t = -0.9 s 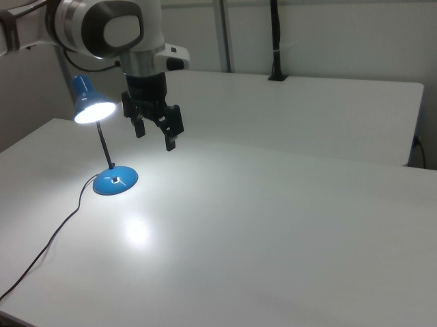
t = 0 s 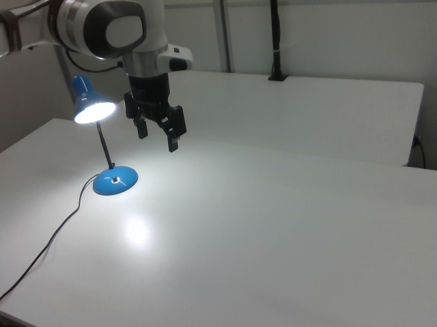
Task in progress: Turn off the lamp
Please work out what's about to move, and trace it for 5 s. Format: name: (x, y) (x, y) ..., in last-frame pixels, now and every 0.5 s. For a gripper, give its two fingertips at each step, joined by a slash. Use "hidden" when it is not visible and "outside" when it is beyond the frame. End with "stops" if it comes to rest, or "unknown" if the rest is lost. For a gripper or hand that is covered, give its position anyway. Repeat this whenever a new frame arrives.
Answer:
gripper: (174, 150)/(146, 138) (157, 154)/(148, 152) (139, 161)/(139, 161) (123, 171)/(123, 171) (116, 181)/(116, 181) (120, 182)/(120, 182) (118, 182)/(117, 182) (117, 178)/(117, 178) (115, 178)/(115, 178) (115, 182)/(114, 182) (123, 188)/(123, 188)

